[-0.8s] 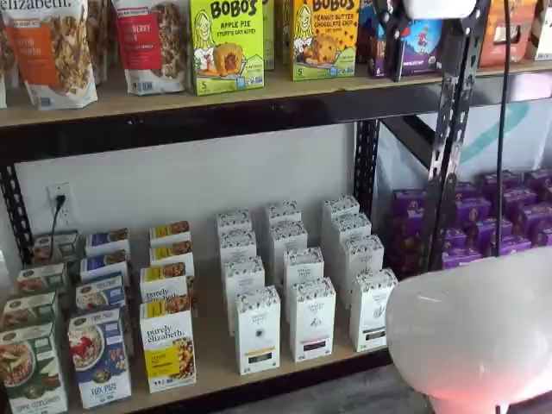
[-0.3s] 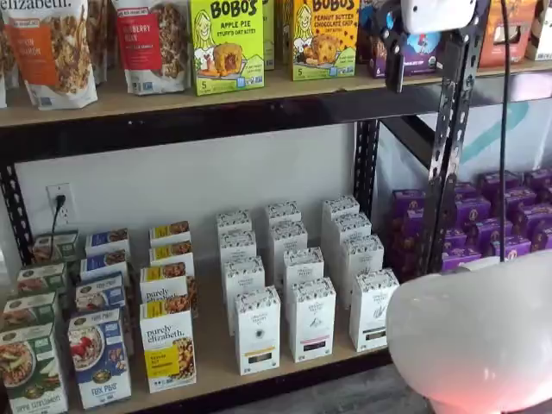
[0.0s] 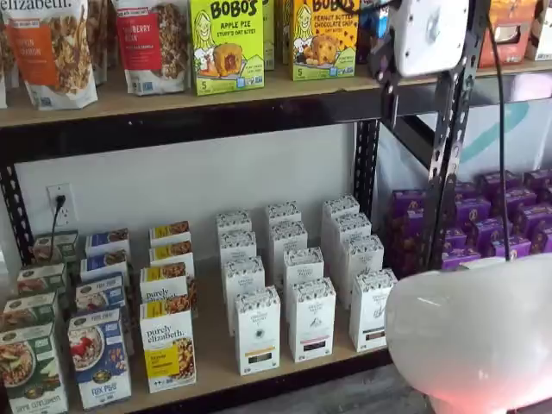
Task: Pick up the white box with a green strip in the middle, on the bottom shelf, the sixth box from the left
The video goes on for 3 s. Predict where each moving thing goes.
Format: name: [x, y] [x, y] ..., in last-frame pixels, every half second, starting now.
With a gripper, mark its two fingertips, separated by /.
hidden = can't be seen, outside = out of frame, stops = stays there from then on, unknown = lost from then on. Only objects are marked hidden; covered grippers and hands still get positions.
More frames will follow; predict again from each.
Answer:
robot gripper with black fingers: [390, 128]/[442, 122] [372, 191]/[422, 185] [368, 239]/[412, 229] [355, 262]/[399, 253] [347, 280]/[390, 272] [348, 288]/[389, 280] [350, 291]/[391, 283]

